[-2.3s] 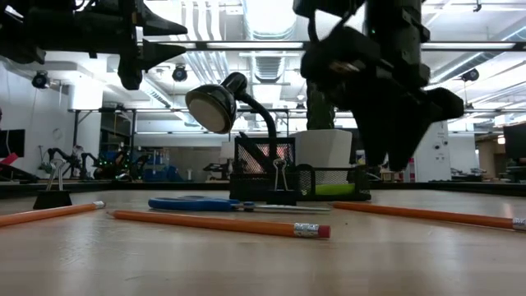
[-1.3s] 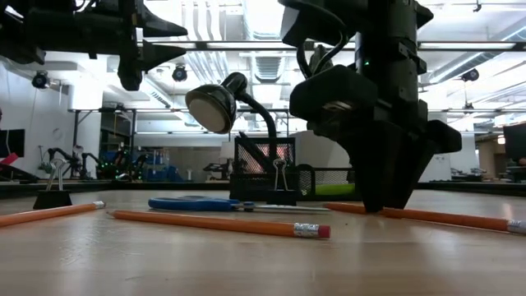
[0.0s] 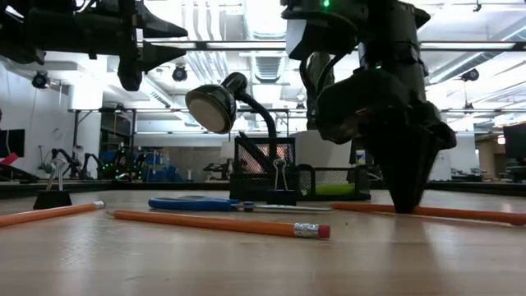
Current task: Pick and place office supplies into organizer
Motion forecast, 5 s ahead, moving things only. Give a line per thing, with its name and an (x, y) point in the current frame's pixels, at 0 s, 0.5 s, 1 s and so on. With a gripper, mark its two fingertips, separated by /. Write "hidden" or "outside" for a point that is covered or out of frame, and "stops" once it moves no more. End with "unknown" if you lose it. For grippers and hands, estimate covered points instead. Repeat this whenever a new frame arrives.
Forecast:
orange pencil: (439, 213) (409, 167) (350, 141) (288, 113) (264, 100) (260, 96) (259, 93) (259, 105) (260, 116) (260, 124) (262, 126)
robot's right gripper: (405, 216)/(406, 216) (376, 169)/(376, 170) (318, 140)/(318, 141) (267, 108)/(267, 109) (254, 92)/(255, 92) (256, 95)/(256, 95) (251, 85)/(251, 85) (247, 95)/(247, 95) (254, 115)/(254, 115) (258, 126)/(258, 126) (263, 134)/(263, 134)

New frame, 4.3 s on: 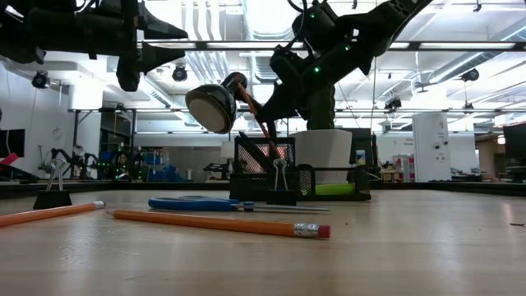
orange pencil: (260, 123) (261, 125) (263, 127) (265, 130) (257, 148) stops
robot's right gripper: (256, 121)/(256, 121) (263, 134)/(263, 134) (263, 134)/(263, 134) (263, 134)/(264, 134) (262, 132)/(265, 135) (261, 105)/(264, 109) (283, 66)/(286, 73) (311, 52)/(311, 64) (317, 60)/(314, 73) (308, 110)/(306, 121) (279, 150)/(282, 157)

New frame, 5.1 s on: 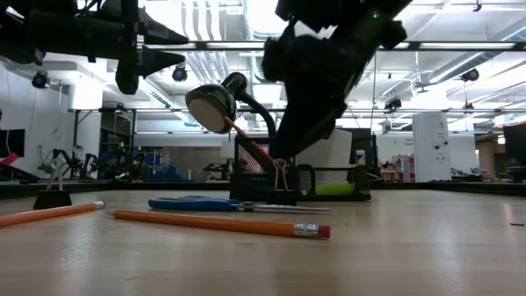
black binder clip: (281, 187) (281, 187) (281, 187) (281, 187) (282, 187) (282, 183) (255, 145) (253, 145) (273, 166) (281, 178) (281, 179)
robot's right gripper: (274, 157)/(277, 163) (277, 174)/(282, 176) (276, 180)/(281, 182) (273, 178)/(277, 180) (277, 180)/(278, 180) (277, 176)/(278, 176) (253, 134)/(253, 134) (251, 137)/(251, 137) (270, 162)/(270, 162) (279, 173)/(279, 173) (279, 173)/(279, 173)

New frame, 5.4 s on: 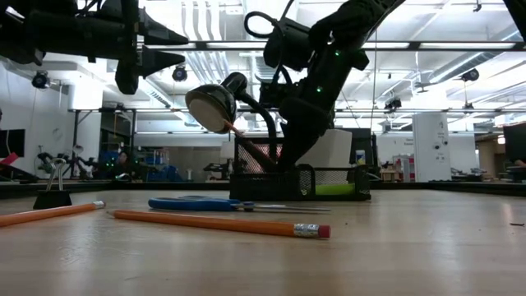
robot's left gripper: (183, 57)/(186, 43) (183, 57)/(186, 43) (183, 57)/(186, 42) (183, 57)/(186, 42) (183, 57)/(186, 42) (190, 28)/(187, 7) (168, 66)/(166, 41) (122, 108)/(113, 89) (81, 151)/(66, 142) (67, 166)/(45, 162) (58, 184)/(36, 184)
robot's right gripper: (278, 173)/(279, 173) (263, 132)/(264, 133) outside (373, 3)/(372, 6) (396, 36)/(395, 39) (394, 52)/(393, 56) (394, 47)/(393, 50) (394, 47)/(393, 50) (393, 49)/(393, 52) (392, 56)/(391, 59) (392, 56)/(391, 59)

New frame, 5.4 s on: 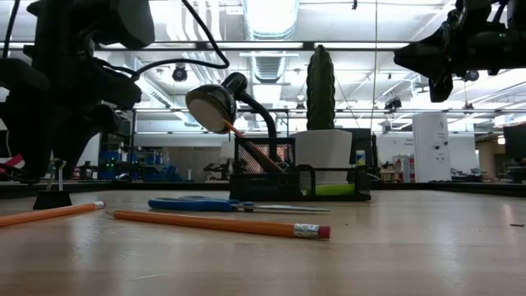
black binder clip: (53, 189) (53, 189) (53, 189) (53, 189) (103, 167) (165, 139) (227, 112) (256, 127) (264, 147) (253, 156) (250, 161)
robot's left gripper: (64, 175)/(42, 173) (65, 175)/(48, 173) (61, 174)/(54, 173) (57, 174)/(57, 174) (67, 158)/(66, 158) (141, 117)/(141, 117) (224, 91)/(224, 91) (261, 121)/(261, 121) (255, 135)/(255, 135) (247, 145)/(247, 145) (244, 149)/(244, 149)
robot's right gripper: (392, 56)/(391, 59) (392, 57)/(391, 60) (392, 57)/(391, 60) (392, 57)/(391, 60) (392, 57)/(391, 60) (391, 58)/(391, 61) (391, 59)/(391, 62) (389, 68)/(389, 71) stops

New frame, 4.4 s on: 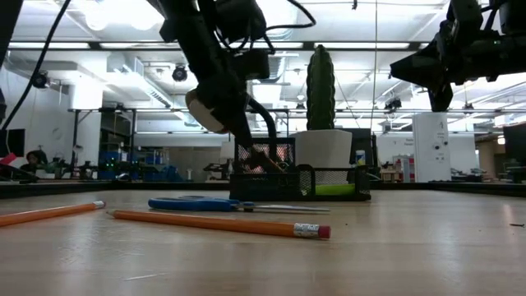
black binder clip: (253, 155) (251, 160) (242, 169) (247, 167) (251, 166) (248, 171) (246, 177) stops
robot's left gripper: (249, 143)/(249, 143) (245, 147)/(245, 147) (239, 156)/(239, 156) (247, 152)/(247, 152) (245, 155)/(245, 155) (244, 171)/(244, 171) (245, 170)/(244, 172) (248, 137)/(247, 138) (201, 92)/(202, 86) (86, 83)/(94, 73) (11, 72)/(16, 61)
robot's right gripper: (388, 70)/(388, 73) (388, 70)/(388, 73) (388, 71)/(388, 74) (388, 71)/(388, 74) (388, 71)/(388, 74) (388, 71)/(388, 74) (388, 72)/(388, 75) (388, 73)/(388, 76) (388, 74)/(388, 77) (389, 76)/(388, 79) (390, 83)/(390, 86)

